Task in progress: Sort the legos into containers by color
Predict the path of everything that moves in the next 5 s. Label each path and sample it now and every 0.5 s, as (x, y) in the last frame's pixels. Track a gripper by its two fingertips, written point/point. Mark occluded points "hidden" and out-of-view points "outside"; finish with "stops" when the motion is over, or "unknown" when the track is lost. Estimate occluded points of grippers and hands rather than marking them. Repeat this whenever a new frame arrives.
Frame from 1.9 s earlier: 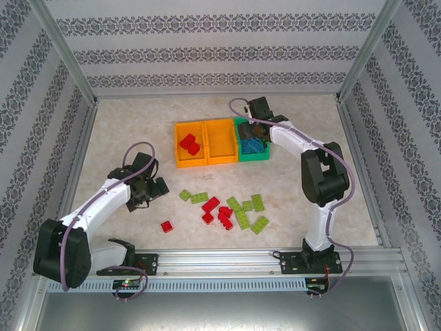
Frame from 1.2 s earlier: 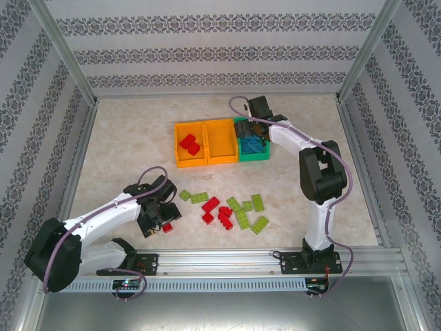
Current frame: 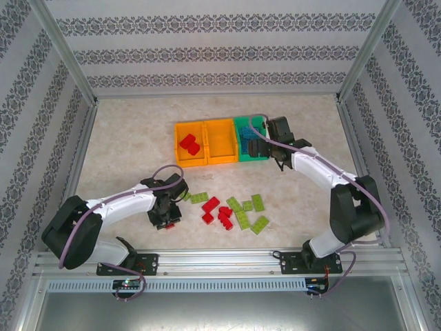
small red lego brick: (169, 224) hidden hidden hidden hidden hidden hidden hidden hidden (185, 138) (185, 138)
long green lego brick: (258, 203) (258, 203) (258, 203) (258, 203) (259, 202) (258, 194) (232, 149) (223, 140) (218, 140) (214, 141) (214, 141)
robot's left gripper: (166, 225)/(173, 222) (178, 152)/(186, 150) (184, 137)/(193, 136) (182, 139)/(196, 137) (178, 141)/(195, 138) (177, 144)/(193, 141) (167, 159)/(189, 156) (172, 181)/(195, 178) (173, 192)/(195, 186) (176, 198)/(193, 189) (180, 199)/(193, 191)
robot's right gripper: (254, 147)/(276, 146) (251, 182)/(273, 180) (248, 194)/(269, 193) (250, 197)/(268, 196) (252, 199)/(266, 199) (253, 191)/(262, 190) (227, 140)/(236, 139) (216, 133)/(226, 131) (214, 136)/(230, 133) (217, 133)/(237, 131) (228, 134)/(248, 134)

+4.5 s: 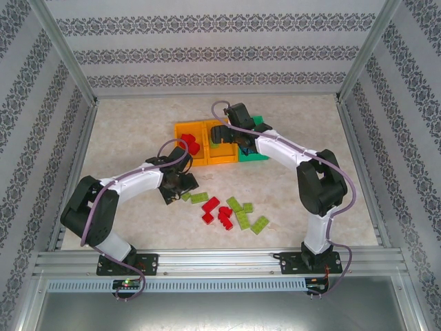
small green lego brick: (185, 195) (185, 195) (185, 195) hidden hidden hidden (227, 147) stops
small green lego brick: (248, 208) (248, 208) (248, 208) (248, 208) (248, 208) (248, 208) (248, 208) hidden (250, 202) (253, 202) (255, 201)
robot's left gripper: (176, 198)/(193, 189) (180, 199)/(193, 191) (182, 199)/(190, 195) (181, 190)/(187, 187) (200, 137)/(207, 137) (217, 130)/(223, 130) (213, 135)/(226, 135) (209, 138)/(226, 138) (207, 141)/(224, 141) stops
robot's right gripper: (217, 133)/(237, 131) (228, 134)/(248, 134) (231, 135)/(252, 135) (239, 141)/(260, 141) (253, 161)/(275, 162) (258, 177)/(280, 178) (254, 196)/(275, 197) (248, 204)/(267, 204) (251, 204)/(268, 203) (256, 196)/(275, 197) (250, 197)/(268, 201)

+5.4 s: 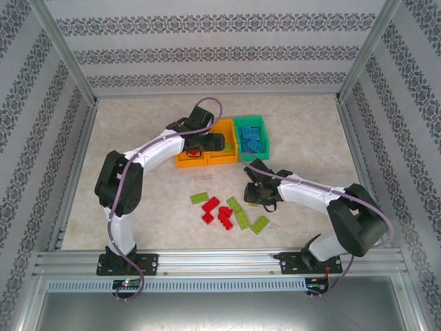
small green lego brick: (254, 202) hidden hidden hidden hidden (225, 134) (225, 134) hidden hidden hidden hidden
long green lego brick: (199, 198) (199, 198) (199, 198) (199, 198) (199, 198) (199, 198) (196, 198) hidden hidden (218, 144) (218, 144)
robot's left gripper: (201, 145)/(220, 145) (190, 151)/(210, 151) (185, 180)/(208, 178) (190, 190)/(212, 184) (187, 199)/(210, 192) (188, 202)/(208, 196) (189, 202)/(204, 198) (198, 172)/(214, 169) (207, 137)/(223, 135) (208, 136)/(227, 135) (208, 138)/(230, 137)
robot's right gripper: (250, 197)/(259, 199) (242, 174)/(251, 175) (223, 139)/(232, 139) (216, 134)/(231, 133) (217, 134)/(234, 133) (229, 135)/(246, 136) (236, 136)/(253, 138) (241, 144)/(259, 146) (252, 169)/(271, 172) (256, 190)/(274, 197) (253, 206)/(270, 217)

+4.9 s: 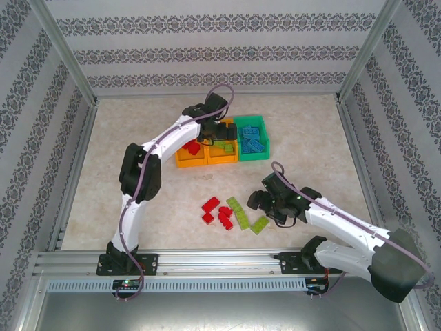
long green lego brick: (260, 225) (260, 225) (262, 225) (261, 214) (245, 161) (223, 136) (219, 139) stops
robot's left gripper: (209, 137)/(231, 136) (206, 136)/(229, 136) (206, 137)/(228, 137) (203, 139)/(225, 139) (189, 145)/(212, 145) (180, 167)/(203, 167) (194, 177)/(216, 184) (189, 186)/(211, 197) (173, 177)/(196, 182) (167, 176)/(191, 178) (166, 177)/(190, 179)
robot's right gripper: (252, 205)/(270, 215) (254, 213)/(269, 225) (256, 222)/(268, 230) (261, 214)/(268, 217) (240, 152)/(246, 153) (219, 128)/(230, 131) (222, 135)/(238, 138) (235, 166)/(251, 163) (228, 215)/(241, 206) (219, 227)/(230, 217) (223, 229)/(231, 221)

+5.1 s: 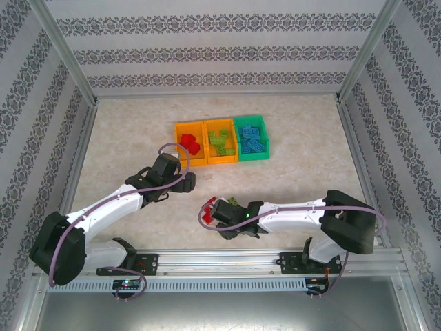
long red lego brick: hidden (223, 204) (207, 158) (192, 137) (189, 140) (188, 140) hidden hidden hidden hidden hidden
robot's left gripper: (166, 177)/(190, 179) (165, 177)/(189, 178) (162, 181)/(186, 183) (173, 186)/(195, 191) (189, 191)/(209, 201) (202, 193)/(218, 206) (202, 198)/(214, 209) (204, 196)/(210, 202) (193, 153)/(200, 156) (185, 135)/(194, 137) (179, 137)/(200, 139)
robot's right gripper: (223, 228)/(231, 222) (222, 213)/(227, 209) (206, 157)/(211, 156) (193, 139)/(200, 140) (194, 138)/(207, 140) (229, 141)/(244, 143) (244, 145)/(259, 148) (246, 167)/(263, 166) (244, 211)/(261, 206) (239, 227)/(255, 219) (239, 224)/(250, 218)

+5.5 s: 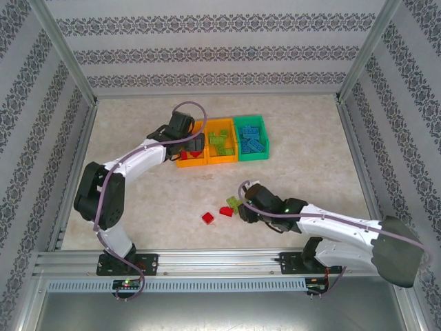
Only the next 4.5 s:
long green lego brick: (242, 208) hidden hidden hidden (227, 142) stops
small red lego brick: (207, 218) (207, 218) (207, 218) (207, 218) (207, 218) hidden hidden hidden hidden (190, 151)
robot's left gripper: (175, 139)/(198, 140) (178, 153)/(200, 158) (189, 183)/(209, 194) (196, 199)/(214, 215) (200, 210)/(212, 224) (203, 212)/(209, 219) (196, 181)/(203, 186) (189, 142)/(198, 145) (179, 142)/(193, 144) (177, 141)/(200, 143)
robot's right gripper: (242, 209)/(249, 207) (235, 167)/(241, 167) (222, 134)/(228, 135) (218, 136)/(228, 136) (218, 135)/(231, 136) (220, 140)/(234, 140) (223, 154)/(237, 152) (221, 176)/(233, 170) (217, 202)/(228, 191) (219, 218)/(229, 204)

